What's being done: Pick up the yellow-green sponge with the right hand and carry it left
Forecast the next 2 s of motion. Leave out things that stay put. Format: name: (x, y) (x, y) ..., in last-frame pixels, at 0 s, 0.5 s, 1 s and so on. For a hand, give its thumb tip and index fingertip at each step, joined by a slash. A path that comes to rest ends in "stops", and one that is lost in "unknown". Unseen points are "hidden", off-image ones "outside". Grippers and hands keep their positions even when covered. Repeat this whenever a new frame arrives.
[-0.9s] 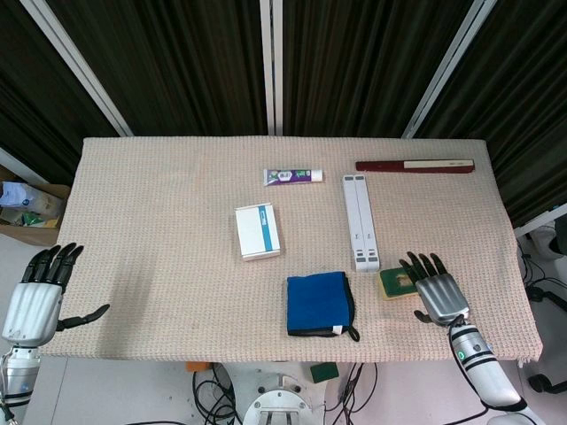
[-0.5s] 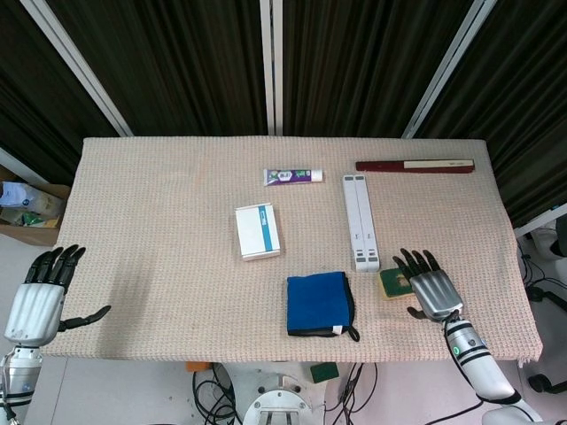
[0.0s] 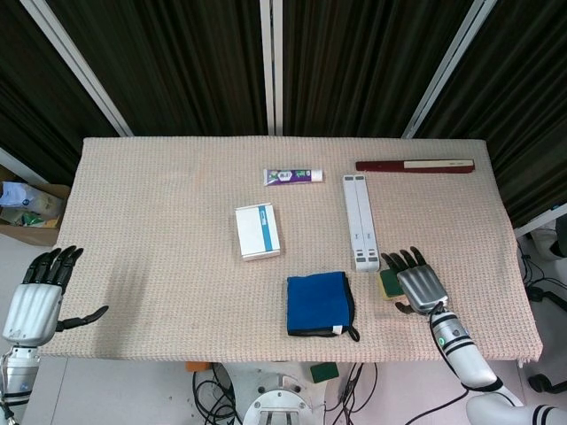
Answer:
yellow-green sponge: (398, 282) (402, 285) (362, 250) (319, 229) (300, 225)
left robot hand: (108, 306)/(83, 249) (109, 306)/(84, 249) (107, 306)/(82, 248) (100, 303)/(73, 246) (97, 303)/(68, 246)
right robot hand: (396, 304)/(382, 254) (399, 300)/(391, 267) (360, 264)/(350, 232) (318, 244)/(303, 209) (306, 245)/(285, 201)

